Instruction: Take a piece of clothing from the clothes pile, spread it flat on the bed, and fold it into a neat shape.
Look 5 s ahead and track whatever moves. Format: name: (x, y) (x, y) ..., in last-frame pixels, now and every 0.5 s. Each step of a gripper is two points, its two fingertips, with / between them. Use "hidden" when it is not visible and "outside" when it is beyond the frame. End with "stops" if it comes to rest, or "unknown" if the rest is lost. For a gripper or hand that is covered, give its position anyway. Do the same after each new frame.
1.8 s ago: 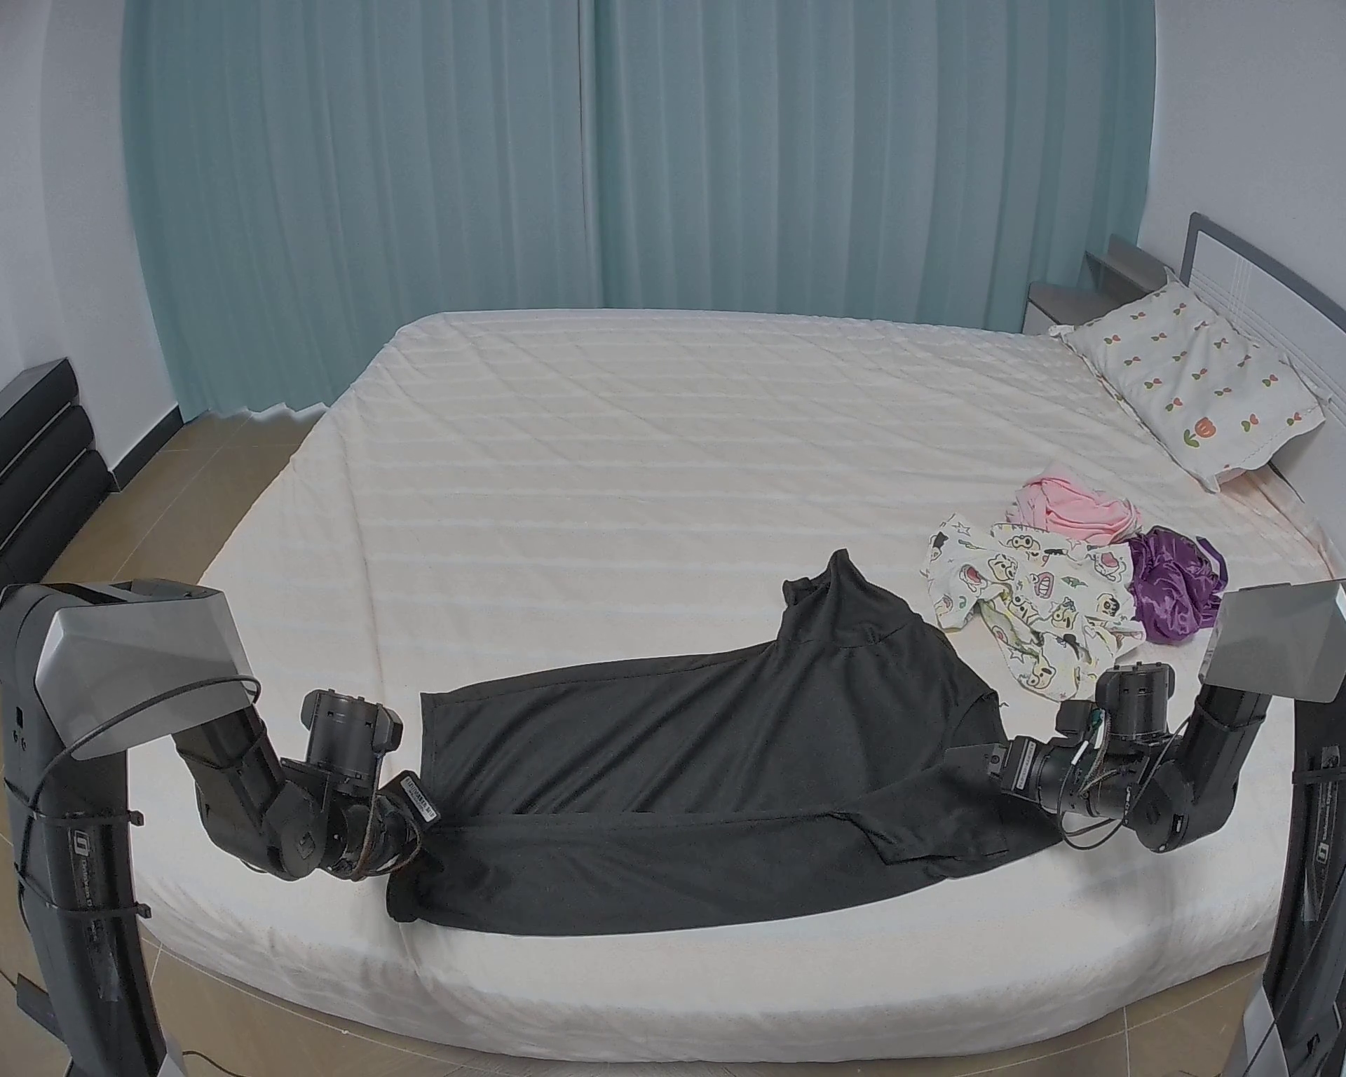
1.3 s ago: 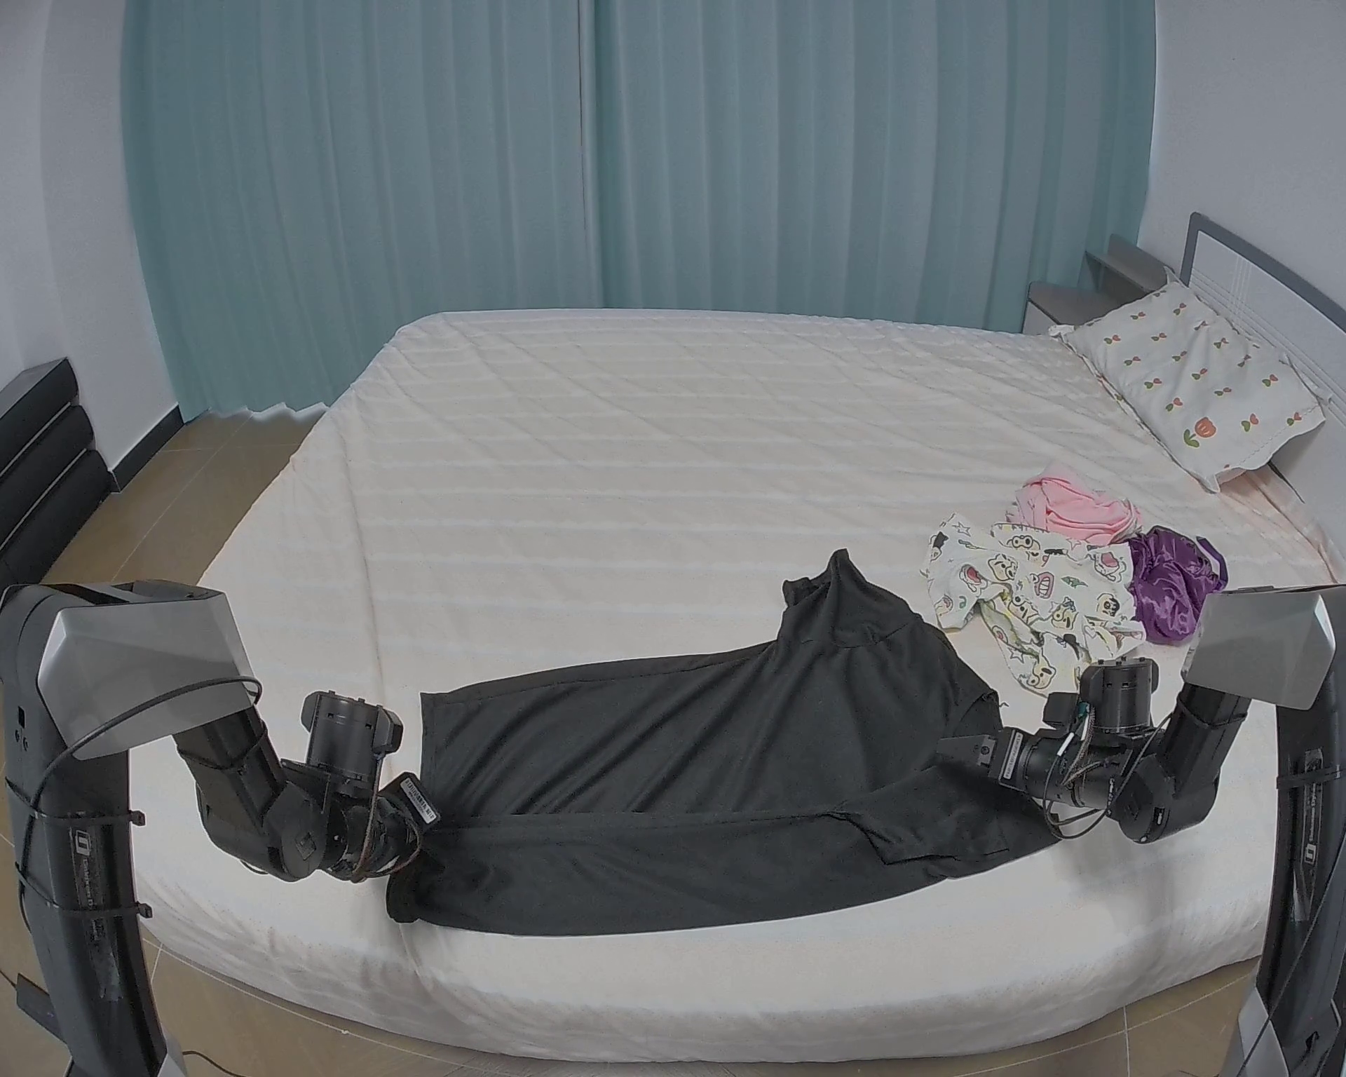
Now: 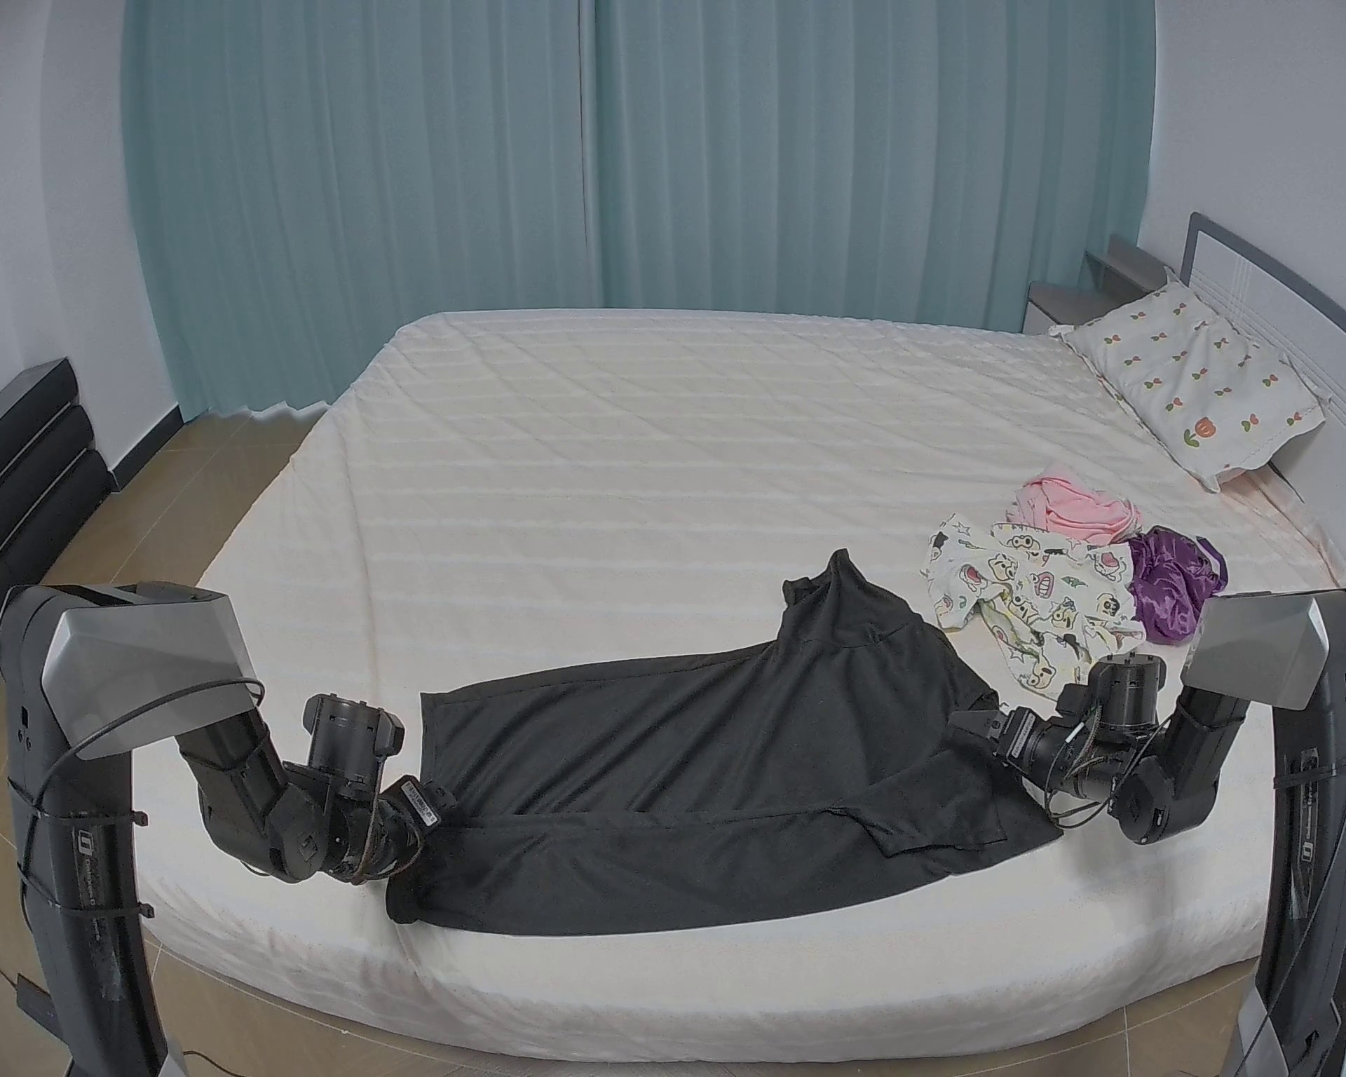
black T-shirt: (736, 776) (736, 776) (717, 776) (671, 783) (665, 814) (664, 832) (663, 851) stops
robot's left gripper: (382, 853)/(449, 803) (369, 835)/(432, 773) (374, 830)/(437, 768) (376, 824)/(436, 758) (358, 849)/(428, 791) (324, 849)/(401, 799) (331, 805)/(396, 740) (324, 775)/(377, 708) (327, 780)/(384, 737) (318, 779)/(371, 744) (333, 770)/(372, 746)
robot's right gripper: (955, 717)/(1001, 751) (981, 697)/(1021, 743) (976, 698)/(1016, 743) (971, 704)/(1012, 749) (967, 708)/(1008, 753) (965, 711)/(1007, 756) (964, 714)/(1006, 758) (960, 716)/(1002, 759) (956, 721)/(999, 763) (949, 725)/(993, 767) (934, 724)/(979, 764)

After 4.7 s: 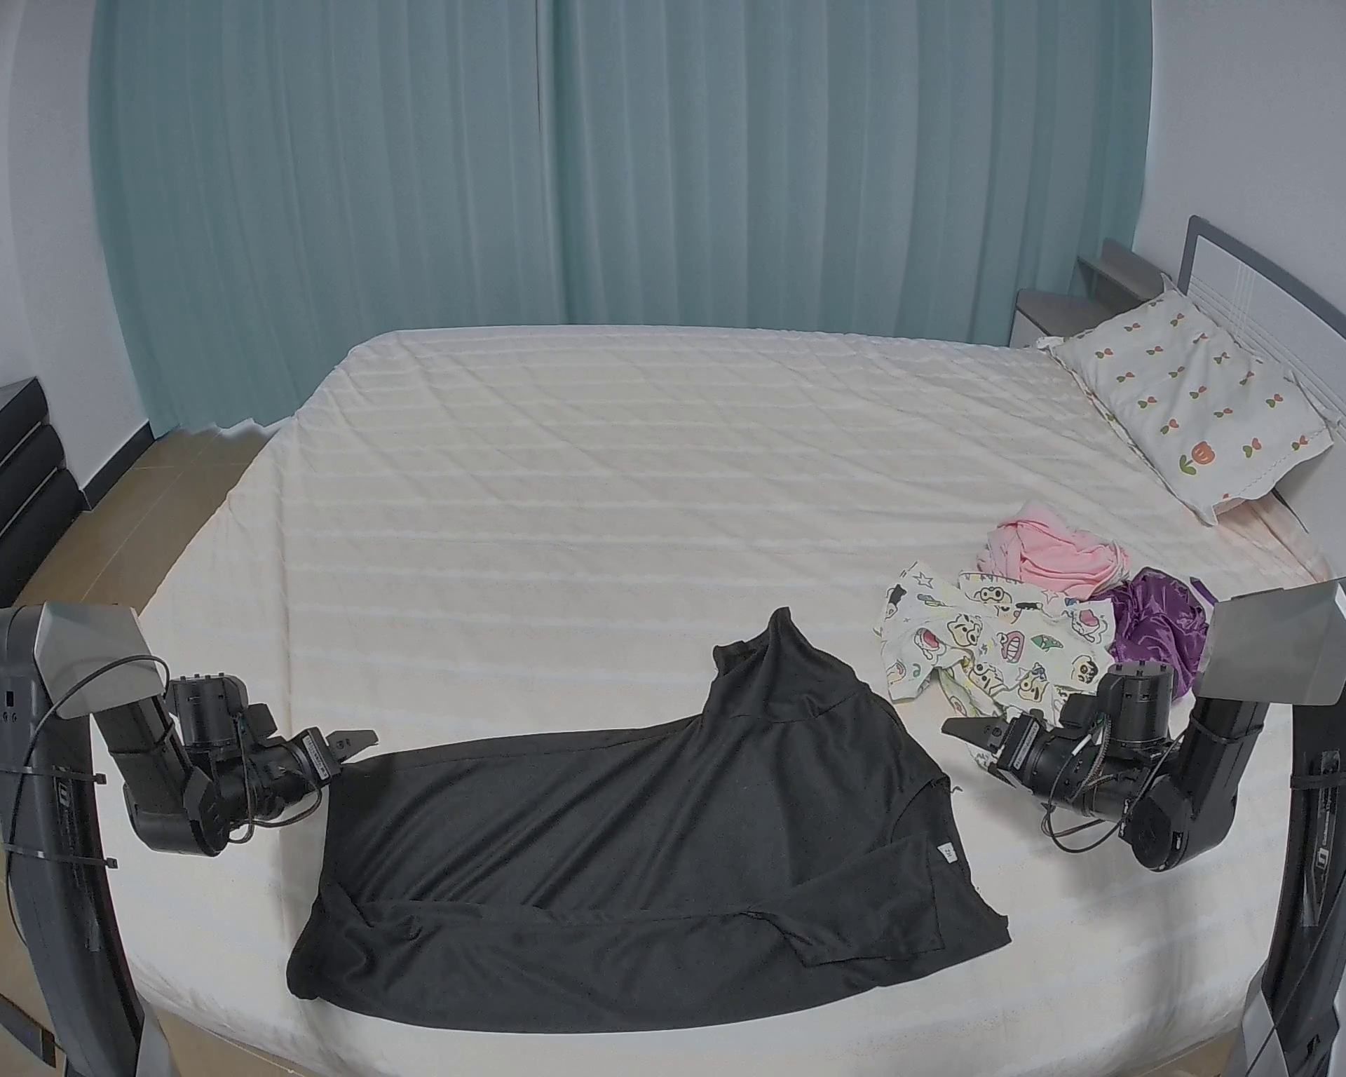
robot's left gripper: (320, 770)/(373, 737) (344, 758)/(349, 755) (326, 731)/(329, 729) (324, 730)/(328, 727) (324, 729)/(327, 726) (322, 730)/(326, 727) (311, 715)/(315, 711) (301, 712)/(304, 709) (289, 703)/(292, 699) (280, 708)/(283, 705) (280, 730)/(283, 727)
robot's right gripper: (947, 724)/(991, 766) (910, 712)/(957, 750) (836, 669)/(900, 695) (799, 653)/(872, 664) (789, 651)/(859, 659) (817, 663)/(831, 665) (851, 639)/(854, 640) (861, 621)/(865, 622) (854, 641)/(858, 642) (872, 655)/(876, 656) (889, 691)/(892, 692)

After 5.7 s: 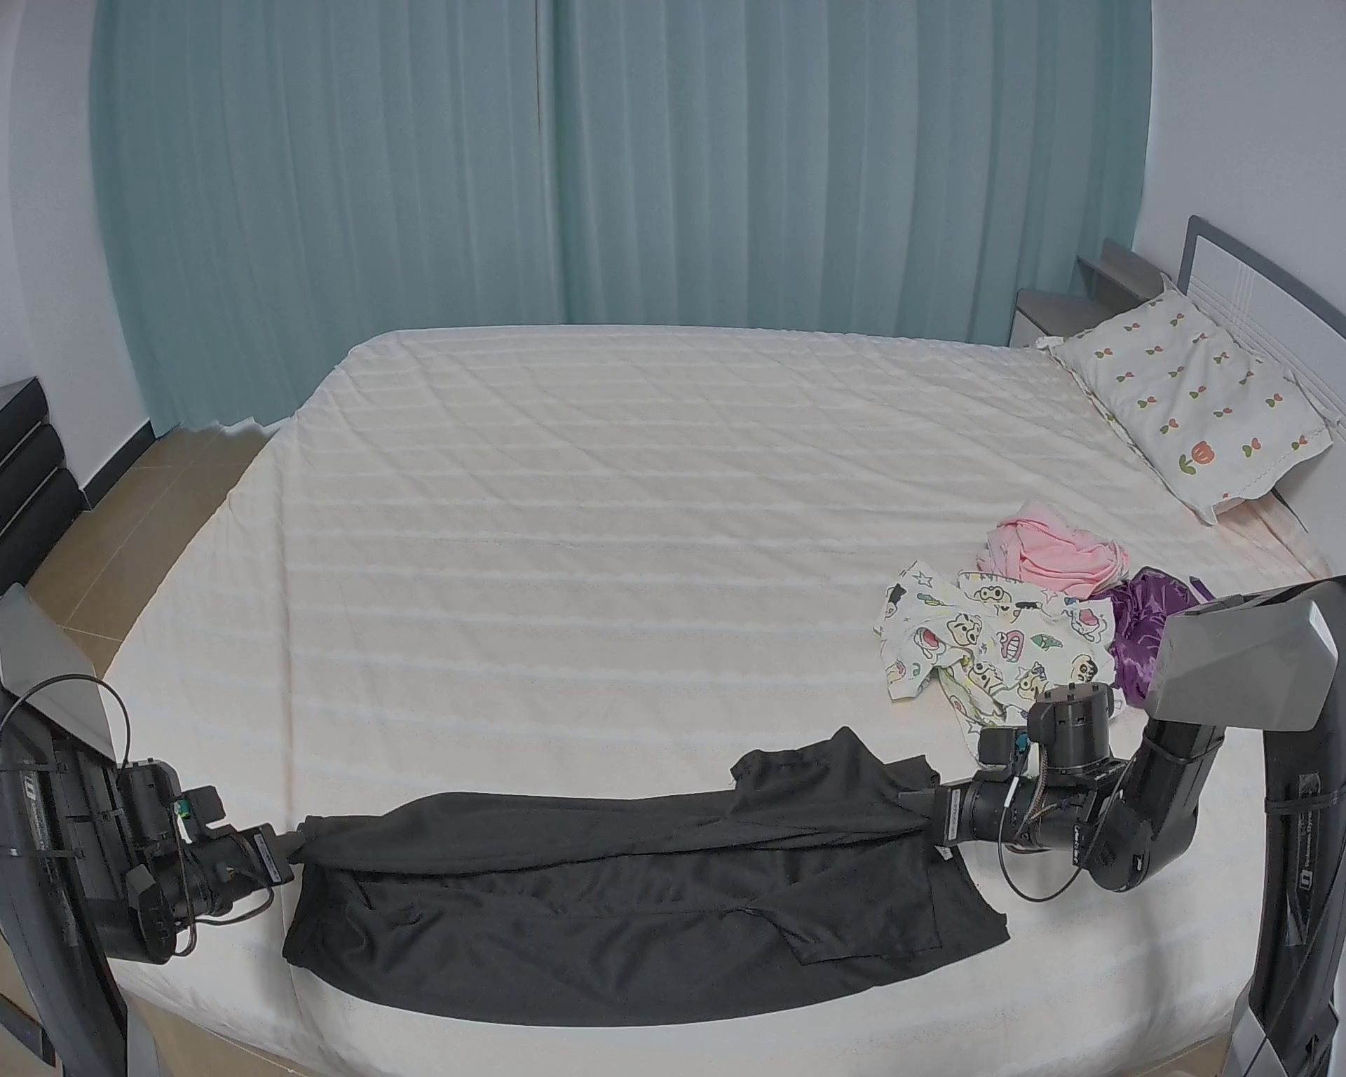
robot's left gripper: (295, 837)/(300, 836) (281, 899)/(338, 886) (254, 874)/(291, 824) (282, 832)/(318, 769) (302, 857)/(342, 796) (302, 877)/(346, 821) (277, 823)/(322, 767) (302, 832)/(360, 792) (307, 846)/(355, 813) (311, 823)/(314, 820) (309, 807)/(312, 804)
robot's right gripper: (903, 793)/(907, 793) (877, 827)/(942, 813) (858, 773)/(921, 784) (834, 803)/(902, 810) (885, 827)/(888, 828) (908, 840)/(912, 840) (879, 820)/(946, 823) (887, 805)/(952, 813) (887, 806)/(952, 814) (895, 789)/(958, 803) (889, 768)/(949, 792)

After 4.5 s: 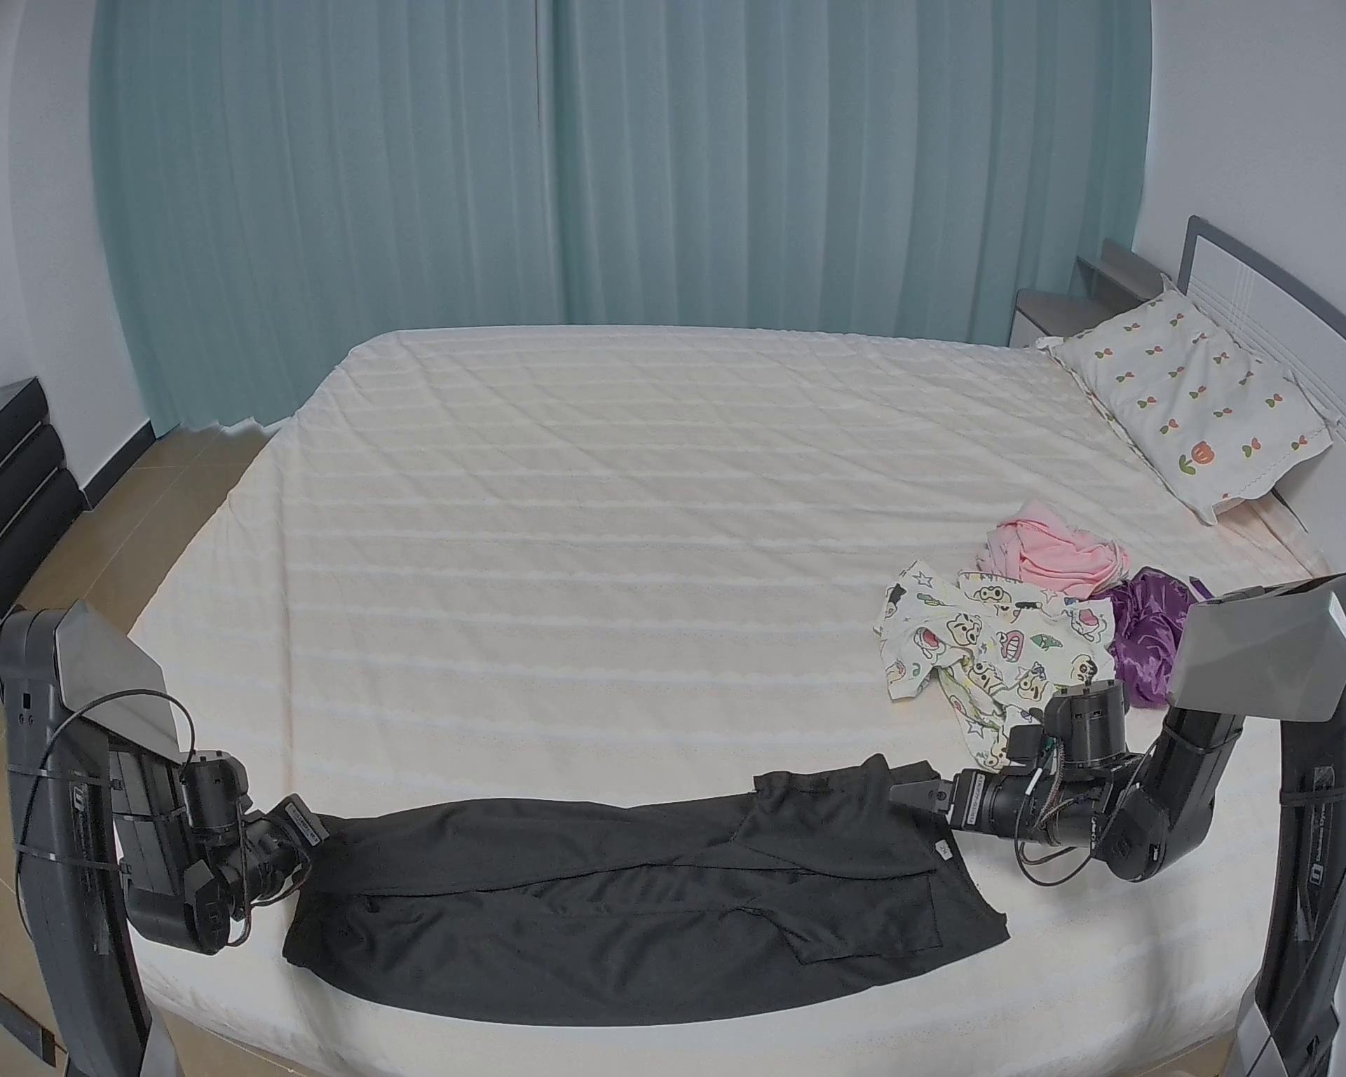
black T-shirt: (646, 900) (644, 899) (643, 894) (642, 890) (642, 891) (642, 879) (642, 848) (642, 825) stops
robot's left gripper: (311, 823)/(314, 820) (309, 807)/(312, 804) (309, 806)/(312, 803) (303, 795)/(306, 792) (303, 806)/(320, 786) (288, 847)/(331, 794) (285, 851)/(332, 800) (289, 879)/(342, 833) (300, 868)/(315, 855) (298, 895)/(302, 893) (263, 896)/(319, 853)
robot's right gripper: (895, 789)/(958, 803) (889, 768)/(949, 792) (883, 773)/(924, 788) (927, 768)/(930, 770) (919, 764)/(940, 774) (905, 736)/(960, 773) (903, 744)/(959, 780) stops

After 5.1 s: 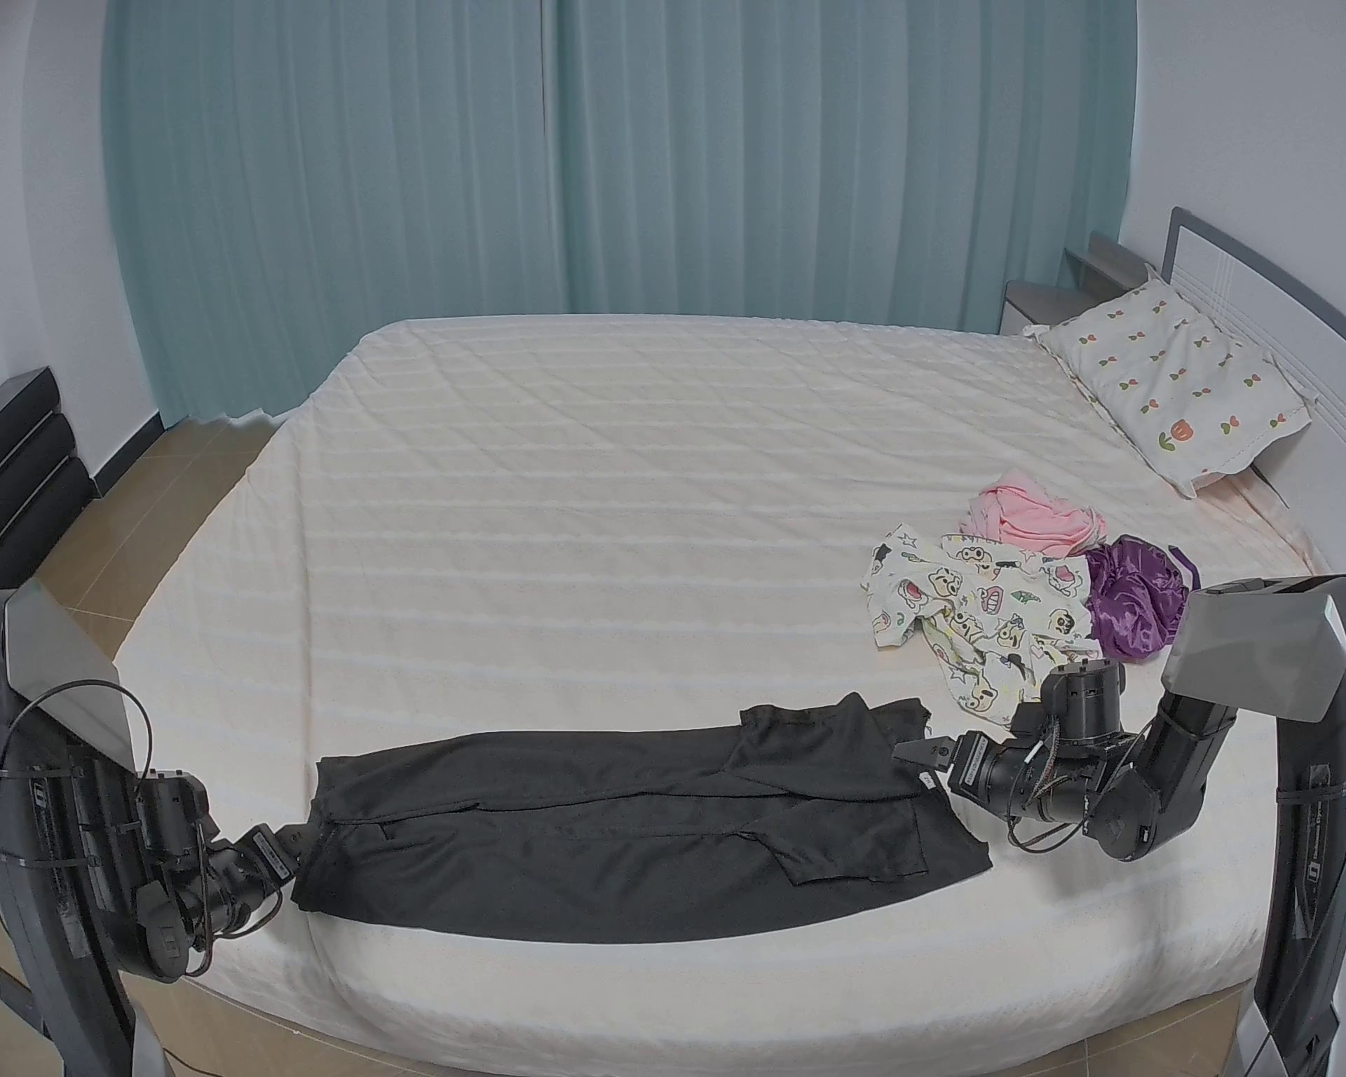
robot's left gripper: (257, 880)/(315, 834) (276, 828)/(324, 765) (315, 820)/(359, 748) (330, 832)/(376, 763) (330, 776)/(332, 771) (319, 753)/(321, 748) (316, 754)/(318, 750) (316, 755)/(318, 750) (329, 748)/(332, 743) (324, 735)/(328, 731) (302, 703)/(304, 698)
robot's right gripper: (898, 749)/(954, 785) (898, 749)/(954, 784) (897, 749)/(953, 784) (897, 749)/(953, 784) (893, 728)/(948, 769) (845, 755)/(915, 800) (816, 756)/(889, 804) (825, 762)/(878, 795) (860, 738)/(864, 741) (859, 692)/(862, 695) (873, 685)/(876, 688)

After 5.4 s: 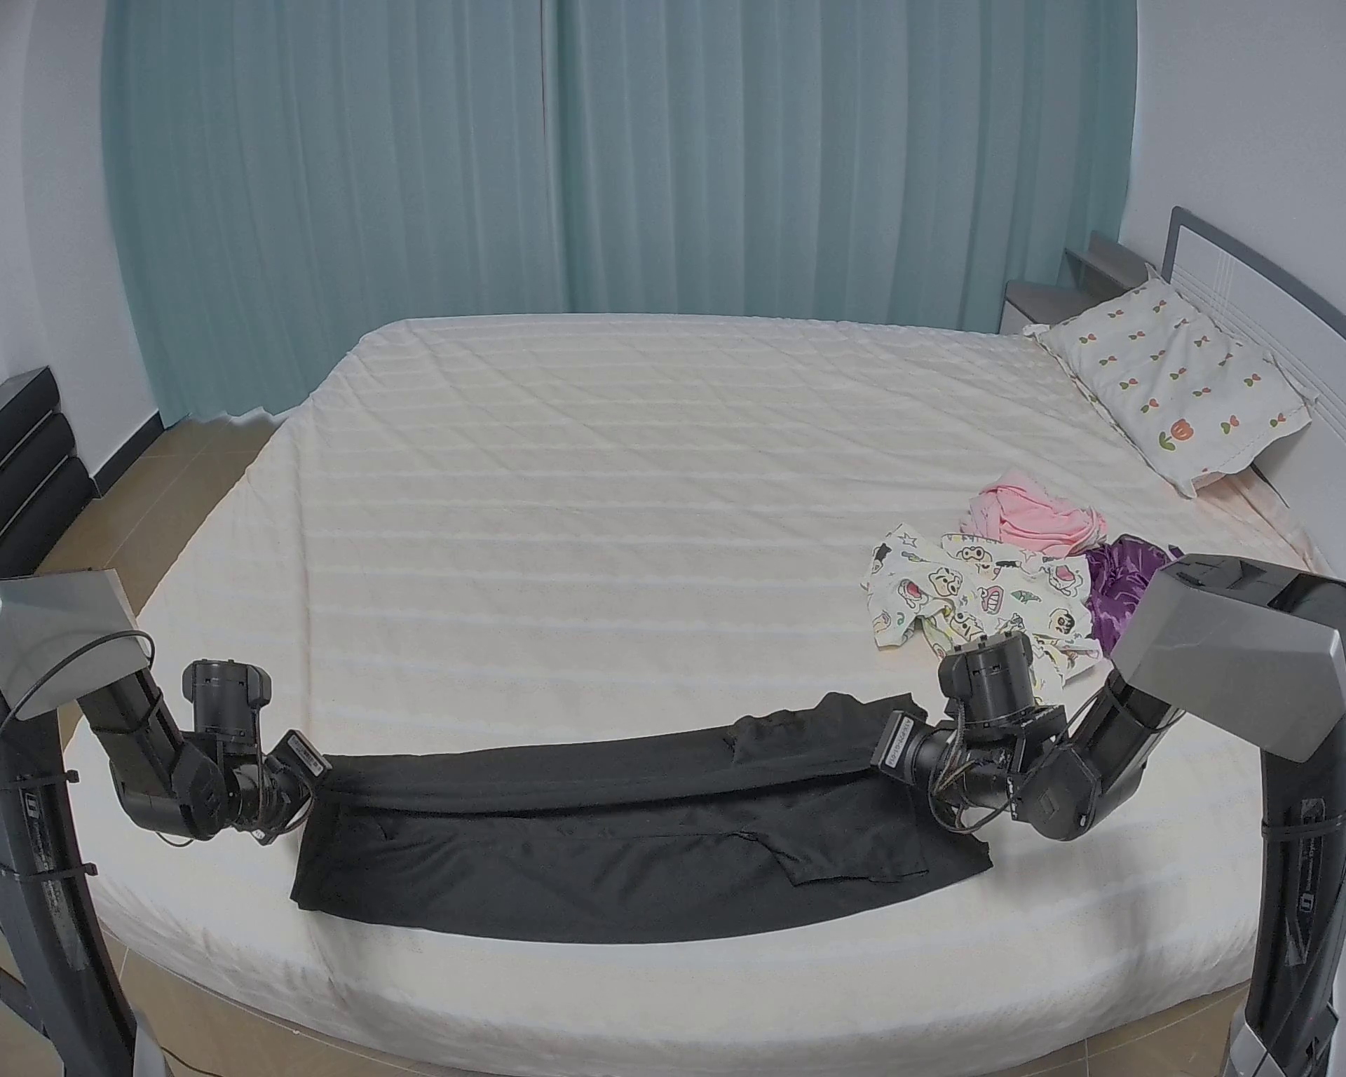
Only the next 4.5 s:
robot's left gripper: (309, 786)/(313, 782) (303, 840)/(346, 798) (268, 812)/(314, 742) (300, 807)/(340, 729) (305, 825)/(346, 748) (311, 836)/(353, 761) (313, 842)/(355, 767) stops
robot's right gripper: (881, 750)/(885, 752) (850, 762)/(907, 785) (858, 696)/(931, 734) (823, 732)/(901, 751) (870, 763)/(875, 764) (885, 768)/(893, 770) (798, 700)/(879, 719) (717, 730)/(805, 727) (755, 723)/(763, 722) (747, 698)/(752, 698)

